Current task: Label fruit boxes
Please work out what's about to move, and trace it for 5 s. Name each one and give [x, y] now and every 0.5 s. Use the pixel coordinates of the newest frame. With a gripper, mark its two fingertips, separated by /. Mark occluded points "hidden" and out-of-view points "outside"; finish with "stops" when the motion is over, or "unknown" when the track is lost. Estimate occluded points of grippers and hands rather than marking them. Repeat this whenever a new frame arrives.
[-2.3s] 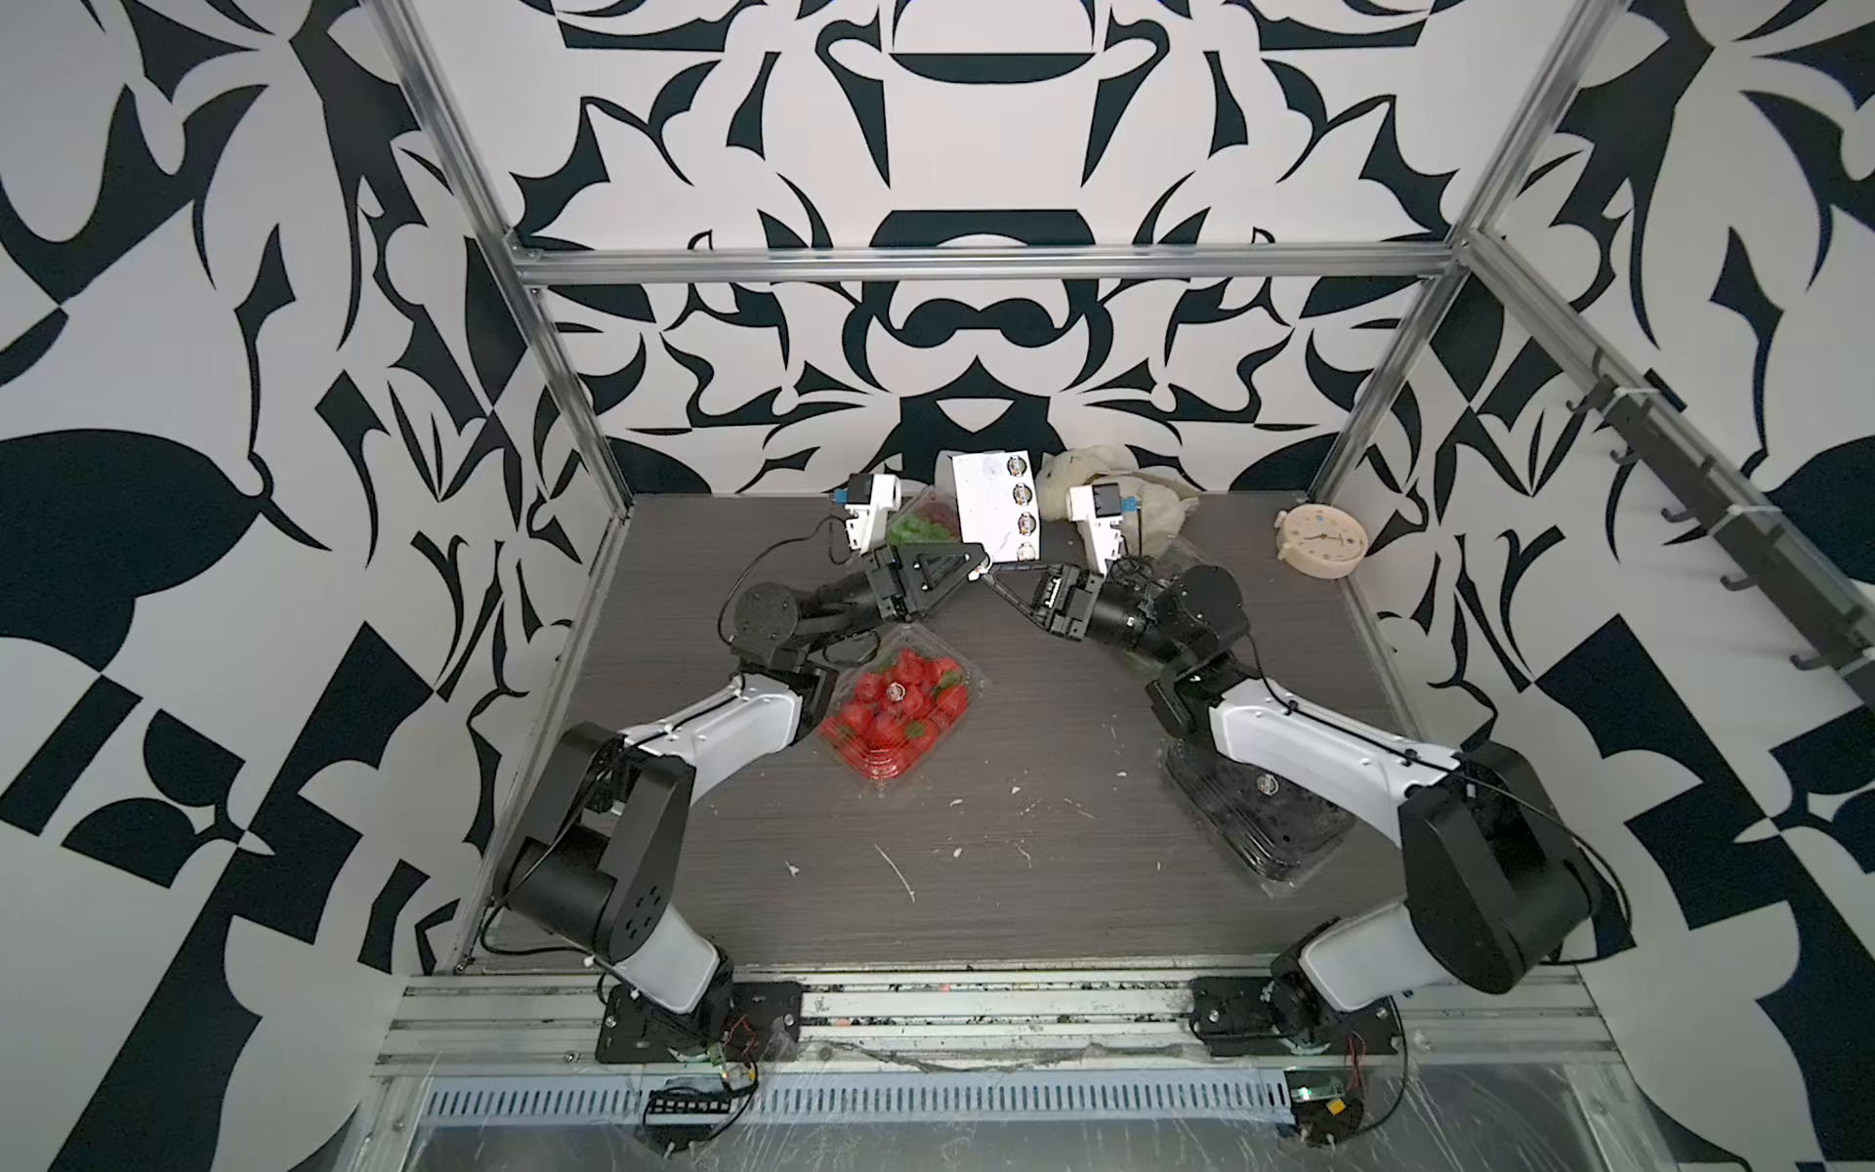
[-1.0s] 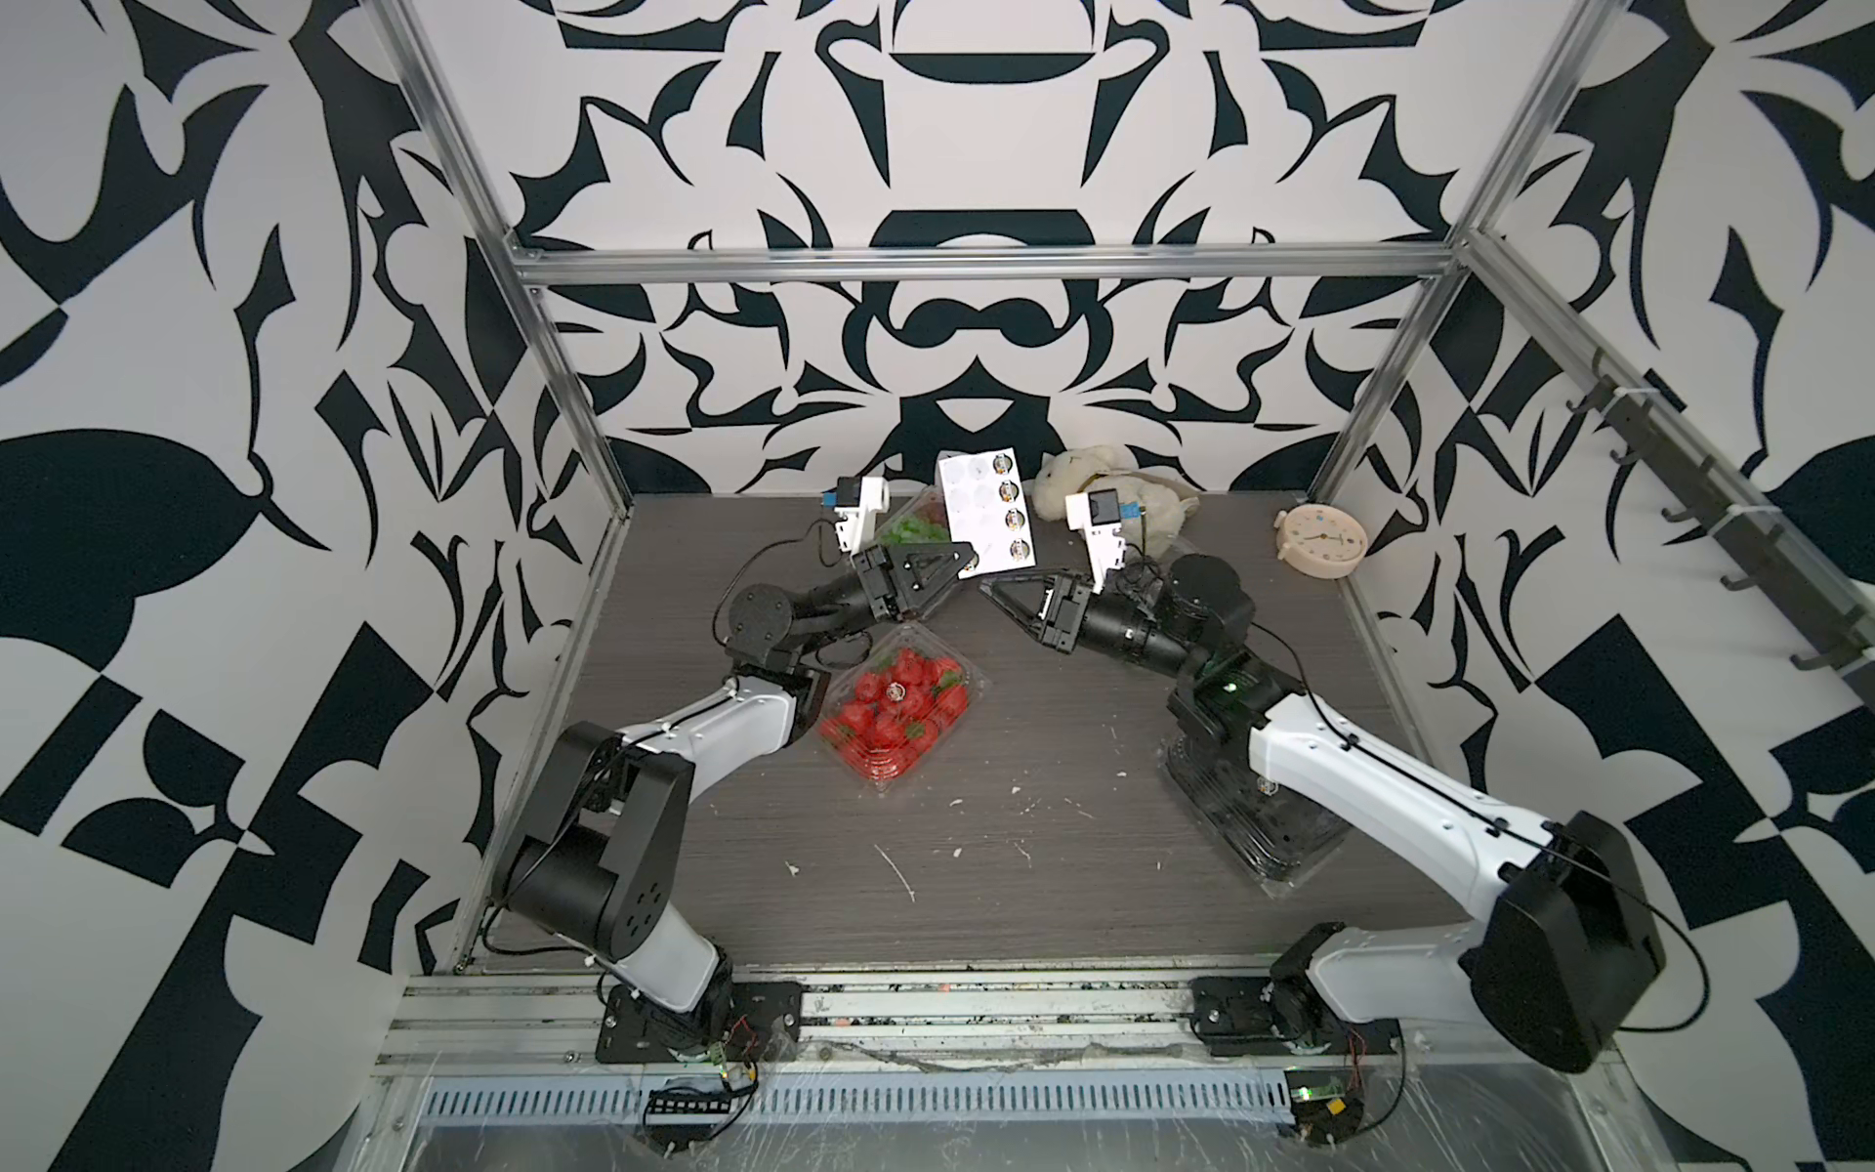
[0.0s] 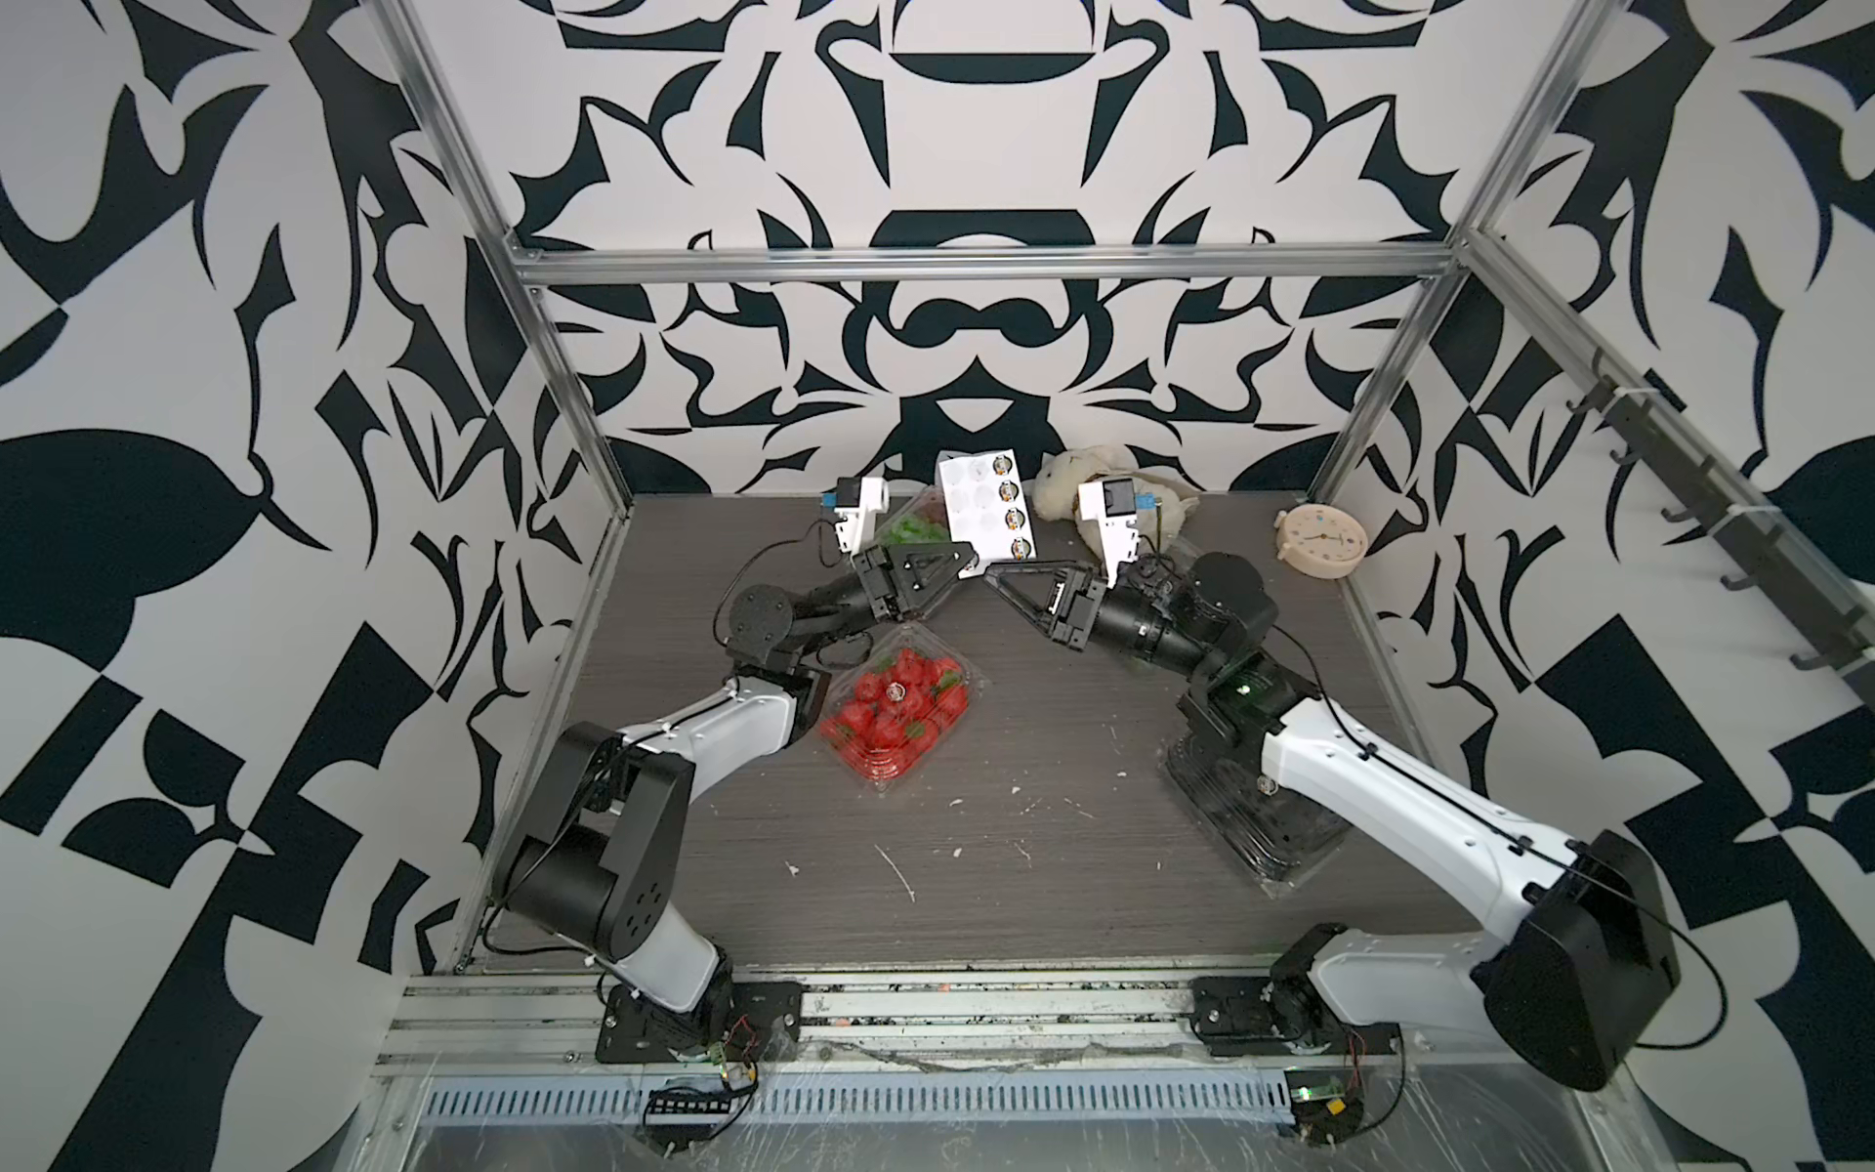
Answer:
white sticker sheet: [987, 513] [986, 513] [987, 514] [988, 517] [981, 519] [977, 522] [980, 527] [982, 532] [944, 545] [850, 578] [793, 610]
robot's left gripper: [970, 549]/[970, 549] [972, 552]/[972, 552] [977, 556]/[977, 556] [979, 556]/[979, 556] [971, 552]/[968, 550] [966, 536]/[966, 536] [973, 541]/[973, 541] [975, 544]/[975, 544] [959, 545]/[959, 545] [821, 598]/[821, 597] [792, 615]/[792, 615]
robot's right gripper: [988, 573]/[991, 570] [978, 573]/[982, 572] [979, 567]/[982, 567] [981, 566]/[981, 566] [980, 567]/[980, 567] [977, 575]/[977, 575] [970, 577]/[970, 577] [968, 576]/[968, 576] [973, 573]/[973, 573] [989, 573]/[989, 573] [937, 549]/[937, 549]

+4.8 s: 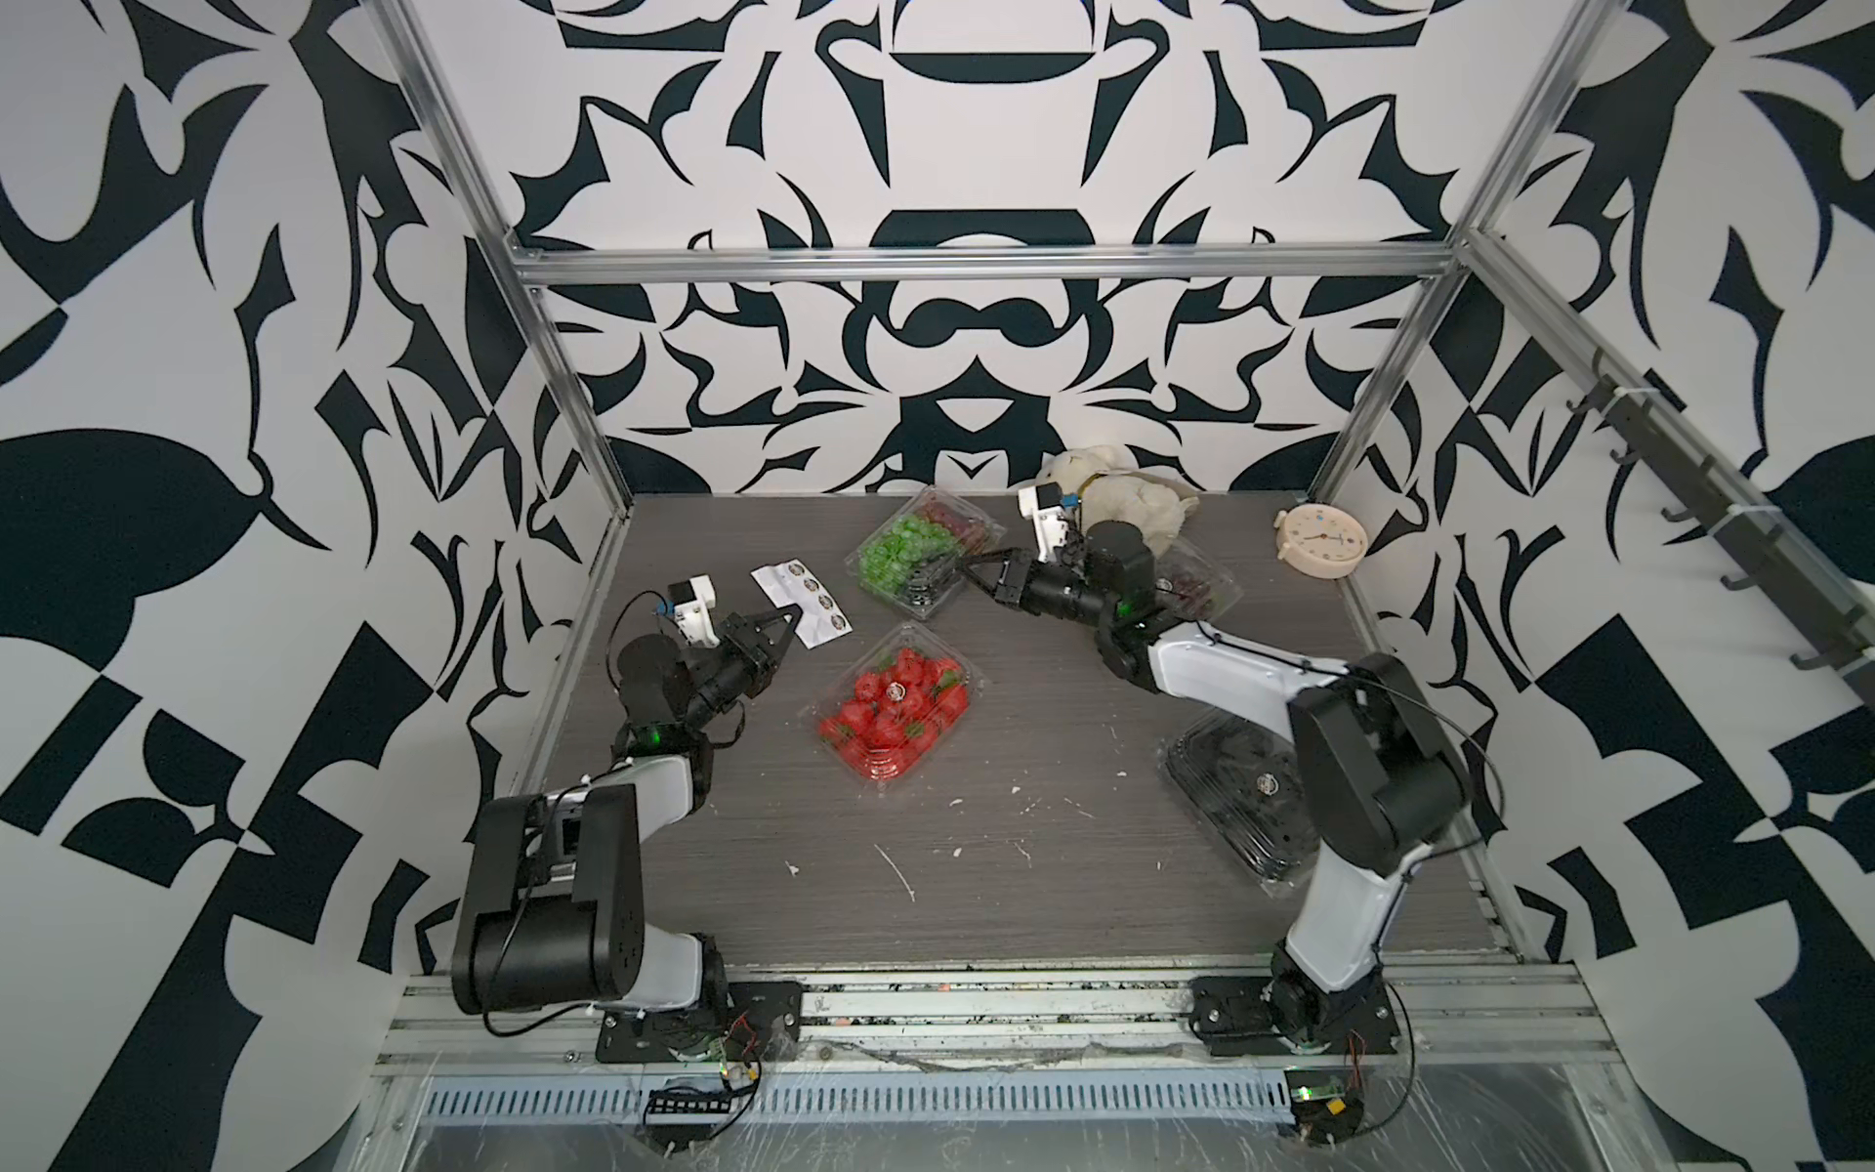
white sticker sheet: [803, 604] [773, 624] [782, 621] [785, 618] [785, 618] [785, 619] [786, 640] [791, 689] stops
small round fruit sticker: [964, 565] [923, 536] [917, 522] [923, 528] [929, 530] [934, 527] [934, 524] [933, 523] [927, 515] [923, 503] [924, 496]
robot's left gripper: [800, 610]/[800, 610] [774, 629]/[774, 629] [780, 628]/[780, 628] [781, 625]/[781, 625] [781, 624]/[781, 624] [781, 623]/[781, 623] [780, 635]/[781, 624] [750, 631]/[769, 597] [819, 560]/[819, 560] [904, 525]/[904, 525] [913, 536]/[913, 536]
robot's right gripper: [958, 566]/[958, 566] [918, 540]/[918, 540] [916, 524]/[916, 524] [924, 529]/[924, 529] [933, 534]/[933, 534] [934, 531]/[942, 538] [935, 525]/[948, 535] [929, 524]/[944, 535] [928, 520]/[946, 533] [924, 505]/[949, 528] [922, 496]/[951, 526]

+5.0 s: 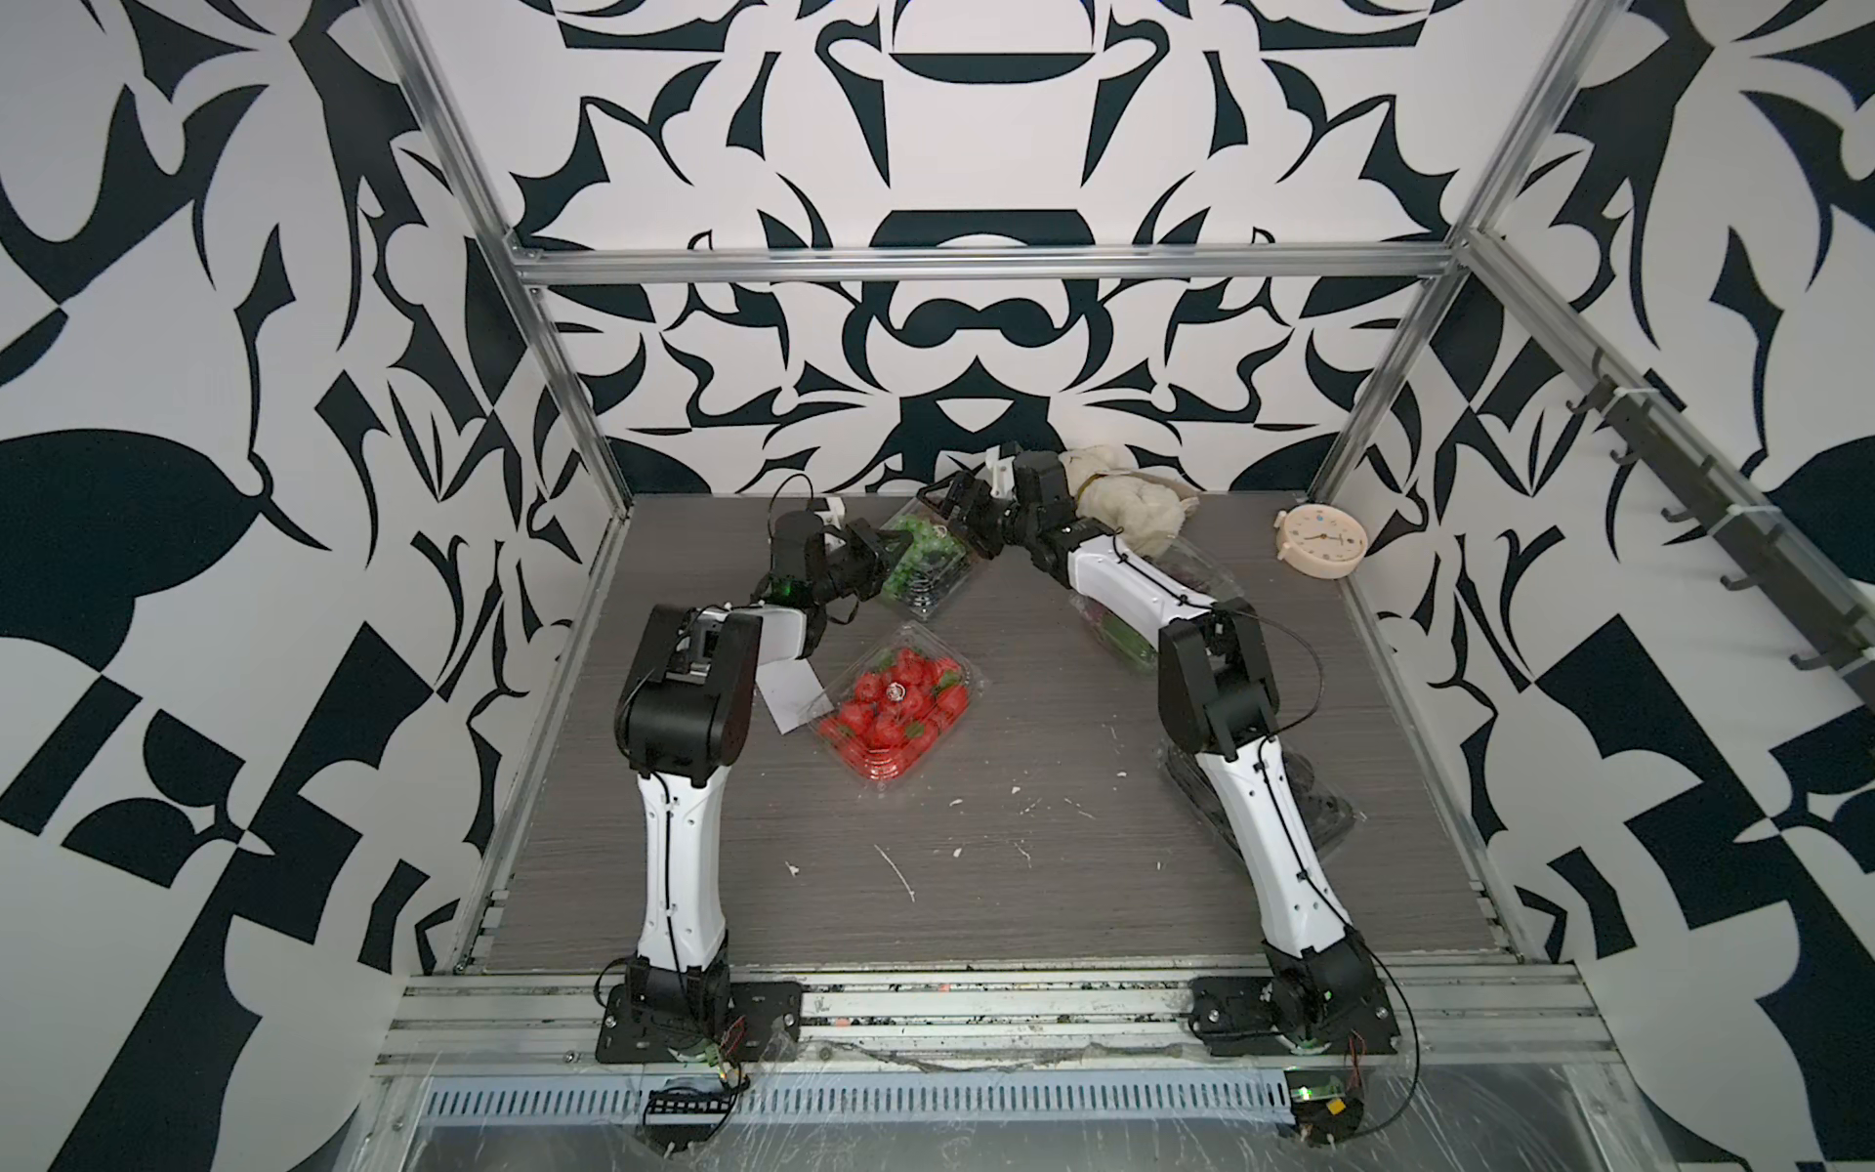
clear box of mixed grapes: [926, 551] [926, 551] [926, 551] [926, 551] [926, 551] [926, 551] [934, 557] [951, 565] [970, 575] stops
small round fruit sticker: [923, 495] [934, 501] [954, 527] [942, 528] [940, 524] [938, 524] [949, 530] [969, 541] [990, 556] stops
robot's left gripper: [912, 536]/[912, 536] [933, 531]/[933, 531] [881, 522]/[881, 522] [876, 527]/[876, 527] [874, 525]/[874, 525] [874, 524]/[874, 524] [875, 529]/[875, 529] [875, 533]/[875, 533] [900, 536]/[900, 536] [965, 564]/[965, 564] [961, 568]/[961, 568]
robot's right gripper: [922, 497]/[951, 526] [933, 498]/[960, 528] [952, 530]/[952, 530] [942, 534]/[942, 534] [933, 516]/[933, 516] [934, 527]/[934, 527] [948, 531]/[948, 531] [973, 539]/[973, 539] [992, 556]/[992, 556] [1001, 563]/[1001, 563] [1000, 563]/[1005, 566]

